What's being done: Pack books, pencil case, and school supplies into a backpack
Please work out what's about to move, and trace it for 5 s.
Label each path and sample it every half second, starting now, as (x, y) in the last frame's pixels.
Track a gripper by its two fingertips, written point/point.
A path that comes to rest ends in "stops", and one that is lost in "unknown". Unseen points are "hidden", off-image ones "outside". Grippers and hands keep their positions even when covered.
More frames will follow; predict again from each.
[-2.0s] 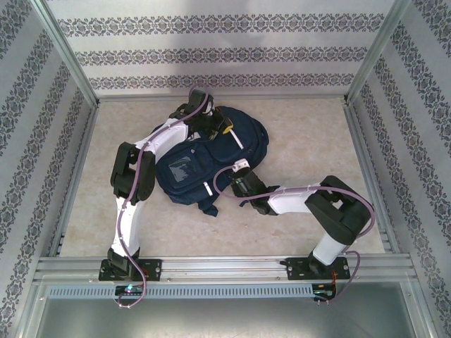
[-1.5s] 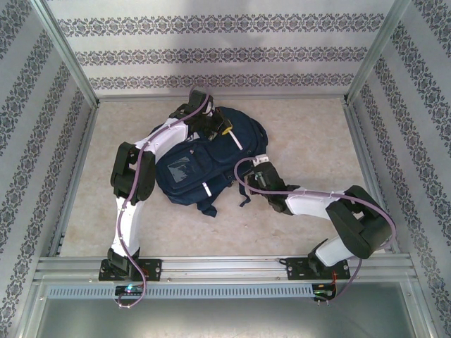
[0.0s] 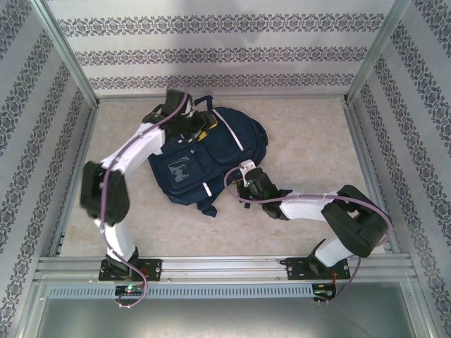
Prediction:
robot's left gripper: (210, 132)/(217, 124) (178, 177)/(188, 168) (170, 179)/(180, 171) (169, 188)/(178, 180) (167, 199)/(175, 189) (170, 206)/(179, 195) (176, 195)/(179, 192) (167, 187)/(167, 187) (155, 172)/(165, 162) (184, 199)/(195, 187) (194, 191)/(198, 185)
robot's right gripper: (246, 176)/(247, 176) (244, 181)/(249, 179) (237, 188)/(245, 184) (236, 178)/(243, 176) (244, 179)/(246, 178) (242, 178)/(243, 177) (240, 181)/(242, 180) (250, 179)/(252, 178) (239, 182)/(240, 182) (225, 189)/(227, 188) (225, 190)/(226, 189)

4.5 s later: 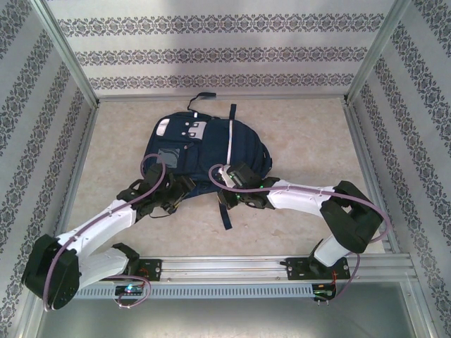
navy blue backpack: (205, 154) (205, 154) (202, 152) (200, 151) (202, 148) (197, 148) (196, 149) (196, 149) (195, 149) (195, 150) (199, 149)
robot's left gripper: (185, 199)/(195, 187) (194, 191)/(198, 185) (182, 184)/(185, 181) (174, 179)/(179, 173) (168, 178)/(177, 164) (187, 197)/(193, 186) (188, 196)/(193, 189) (190, 189)/(190, 189) (186, 188)/(186, 188) (184, 187)/(184, 187) (182, 180)/(185, 178)
robot's right gripper: (225, 189)/(227, 188) (225, 190)/(226, 189) (234, 191)/(236, 190) (246, 185)/(248, 184) (223, 192)/(225, 191) (210, 197)/(212, 196) (210, 197)/(212, 196) (214, 197)/(216, 196) (225, 193)/(226, 192) (241, 188)/(243, 187) (237, 192)/(239, 191)

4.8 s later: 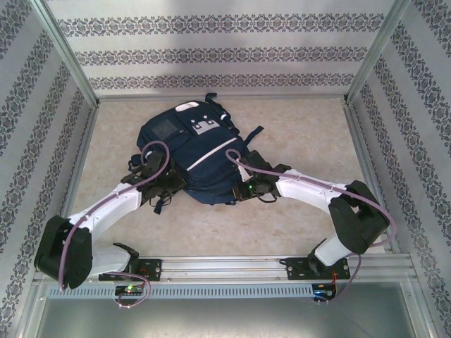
robot's left gripper: (185, 184)/(185, 183) (170, 172)/(181, 164) (172, 193)/(181, 180) (180, 192)/(186, 184) (183, 190)/(183, 189) (183, 189)/(183, 188) (181, 188)/(182, 187) (167, 187)/(177, 174) (176, 200)/(185, 185) (181, 192)/(182, 191) (181, 190)/(181, 189)
robot's right gripper: (243, 187)/(245, 186) (223, 194)/(225, 193) (203, 197)/(204, 197) (200, 199)/(201, 198) (205, 198)/(207, 197) (223, 194)/(224, 193) (238, 188)/(240, 187) (218, 193)/(219, 192) (199, 200)/(200, 199) (202, 200)/(204, 199) (220, 194)/(221, 193)

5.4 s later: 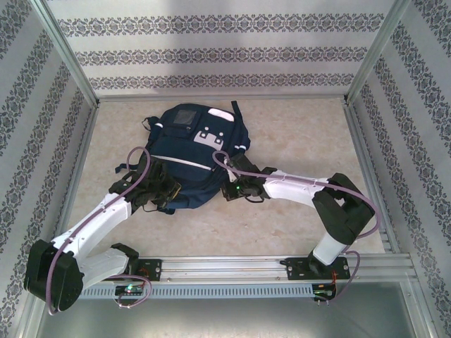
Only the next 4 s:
navy blue backpack: (194, 152) (195, 151) (205, 156) (214, 161) (223, 166) stops
robot's left gripper: (180, 189)/(181, 188) (183, 188)/(183, 187) (195, 187)/(196, 186) (224, 197)/(224, 196) (228, 210)/(237, 203) (226, 195)/(248, 190) (160, 148)/(189, 158) (127, 168)/(151, 166) (139, 158)/(162, 159)
robot's right gripper: (231, 184)/(232, 184) (236, 177)/(238, 176) (252, 165)/(263, 164) (280, 157)/(292, 160) (288, 158)/(300, 161) (287, 154)/(313, 159) (294, 148)/(321, 153) (302, 155)/(329, 157) (303, 154)/(327, 158)

